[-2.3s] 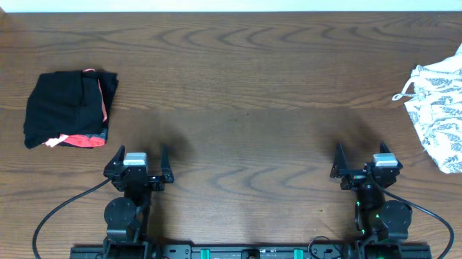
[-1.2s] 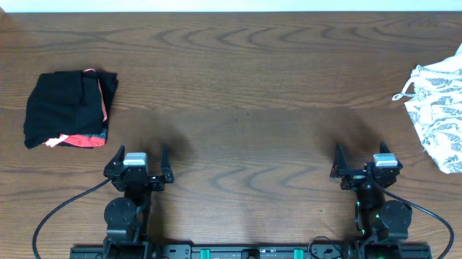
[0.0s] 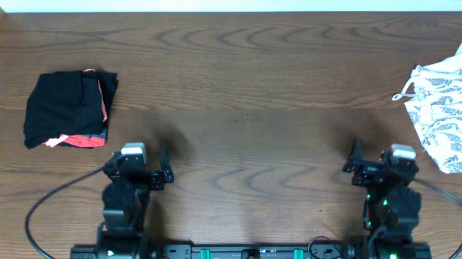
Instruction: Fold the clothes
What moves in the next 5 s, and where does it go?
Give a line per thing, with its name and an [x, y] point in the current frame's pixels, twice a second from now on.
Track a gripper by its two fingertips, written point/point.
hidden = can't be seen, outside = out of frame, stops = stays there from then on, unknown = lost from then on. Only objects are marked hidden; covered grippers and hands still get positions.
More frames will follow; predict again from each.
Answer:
white fern-print garment: [441, 115] [441, 115] [441, 115] [441, 115] [441, 115] [441, 116] [426, 101] [353, 82] [306, 89] [296, 92] [295, 92]
robot's left gripper: [121, 147]/[160, 148] [122, 133]/[162, 133] [130, 137]/[168, 137] [130, 137]/[168, 137] [130, 137]/[168, 137] [130, 136]/[168, 136] [130, 136]/[168, 136] [130, 135]/[168, 135] [130, 135]/[168, 135] [131, 124]/[169, 123] [165, 86]/[195, 79]
robot's right gripper: [356, 140]/[396, 147] [362, 122]/[403, 127] [418, 111]/[457, 126] [420, 128]/[455, 143] [428, 129]/[447, 136] [457, 105]/[457, 105] [461, 20]/[461, 20] [292, 0]/[292, 0] [210, 79]/[210, 79] [196, 81]/[222, 66] [323, 54]/[361, 60]

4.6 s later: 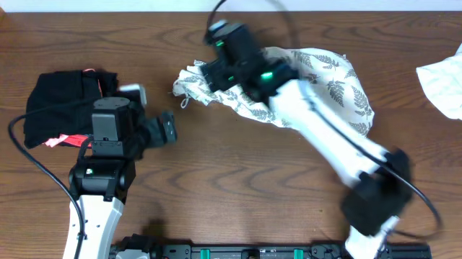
white fern-print garment: [295, 92] [295, 92] [295, 92] [295, 92] [295, 92] [295, 92] [295, 92] [276, 90] [255, 89] [238, 91] [223, 88]
robot's left gripper: [132, 112]/[170, 110] [177, 83]/[204, 74] [197, 95]/[213, 79] [194, 93]/[209, 75] [189, 91]/[206, 72] [190, 82]/[203, 69] [193, 75]/[194, 74] [191, 73]/[191, 73] [157, 38]/[158, 38] [156, 38]/[157, 38] [138, 25]/[139, 25]
robot's right gripper: [205, 69]/[235, 54] [334, 62]/[371, 71] [342, 68]/[378, 78] [341, 71]/[377, 80] [341, 74]/[376, 83] [342, 78]/[375, 86] [342, 79]/[375, 87] [349, 84]/[380, 93] [322, 122]/[351, 126] [270, 139]/[295, 126] [252, 150]/[275, 131]

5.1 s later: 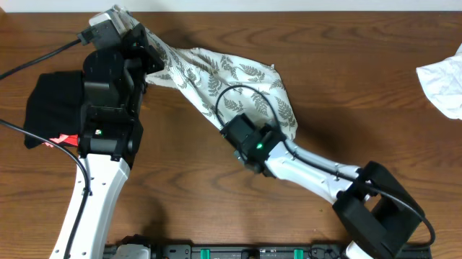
white fern-print garment: [221, 86] [221, 86] [222, 86] [220, 84] [233, 72] [334, 43] [380, 121] [380, 121] [378, 118] stops
robot's left gripper: [137, 24]/[138, 23] [136, 24]/[137, 24] [136, 24]/[137, 24] [134, 24]/[135, 23] [137, 20]/[138, 20] [183, 17]/[184, 17] [158, 34]/[159, 34] [192, 46]/[198, 45] [277, 87]/[304, 90] [300, 91]/[325, 90] [304, 105]/[330, 108]
robot's right gripper: [247, 153]/[270, 133] [234, 146]/[259, 130] [239, 142]/[256, 133] [258, 130]/[258, 130] [321, 74]/[321, 74] outside [393, 77]/[393, 77] [395, 81]/[395, 81] [383, 94]/[427, 99] [383, 98]/[427, 104] [383, 98]/[426, 105]

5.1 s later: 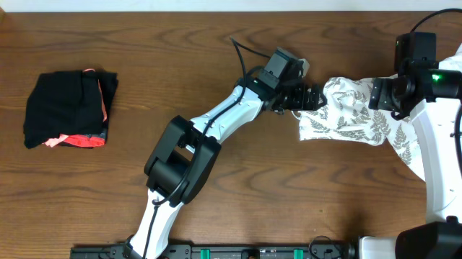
white fern-print garment: [375, 118] [375, 118] [375, 118] [365, 110] [341, 104] [310, 105] [301, 105] stops
robot's left gripper: [302, 103]/[329, 106] [300, 94]/[327, 99] [306, 104]/[321, 107] [299, 70]/[300, 70] [187, 35]/[187, 35] [146, 53]/[147, 52] [132, 69]/[166, 56] [185, 61]/[219, 71] [186, 81]/[214, 97] [196, 85]/[215, 98] [205, 86]/[206, 86]
robot's right gripper: [383, 98]/[426, 105] [383, 98]/[425, 105] [383, 98]/[425, 105] [383, 98]/[424, 105] [384, 98]/[424, 105] [381, 98]/[421, 105] [366, 98]/[405, 103] stops

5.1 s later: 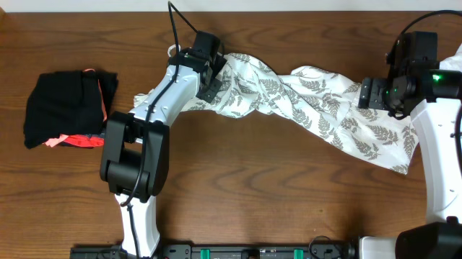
white fern-print garment: [300, 106] [299, 104] [298, 103] [297, 102] [297, 102] [297, 102] [297, 102] [290, 99] [303, 89] [311, 94] [311, 98]
robot's left gripper: [204, 86]/[204, 86] [183, 59]/[184, 60] [177, 63]/[178, 64] [177, 63]/[178, 64] [177, 65]/[178, 65] [177, 65]/[178, 65] [177, 66]/[178, 67] [174, 55]/[175, 56] [167, 39]/[168, 39] [158, 35]/[159, 35] [156, 41]/[157, 41]
robot's right gripper: [365, 96]/[402, 101] [367, 100]/[402, 108] [339, 145]/[367, 157] [334, 142]/[359, 155] [341, 145]/[367, 160] [352, 147]/[372, 174] [366, 135]/[374, 152] [363, 144]/[363, 144] [445, 67]/[445, 67] [459, 73]/[459, 73] [443, 97]/[443, 97]

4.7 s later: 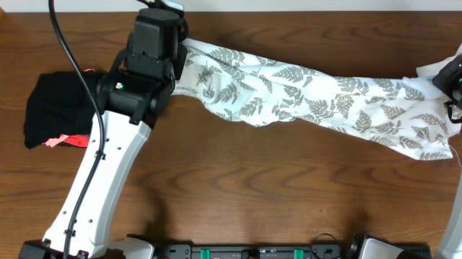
white fern-print garment: [313, 98] [309, 98] [302, 104] [302, 104] [302, 104] [302, 104] [302, 104] [302, 104] [302, 103] [303, 106] [303, 106]
robot's left gripper: [156, 38]/[157, 38] [157, 39]/[158, 40] [158, 40]/[159, 40] [161, 56]/[162, 56] [166, 70]/[166, 70] [166, 70]/[167, 71] [166, 70]/[167, 71] [166, 70]/[167, 71] [167, 66]/[168, 66] [174, 68]/[194, 71] [172, 71]/[196, 76]
robot's right gripper: [459, 77]/[459, 77] [436, 86]/[436, 86] [400, 83]/[421, 96] [339, 108]/[363, 104] [326, 122]/[349, 108] [335, 129]/[357, 117] [326, 134]/[349, 123] [343, 124]/[344, 123] [350, 104]/[350, 104] [351, 92]/[351, 92] [350, 93]/[350, 93]

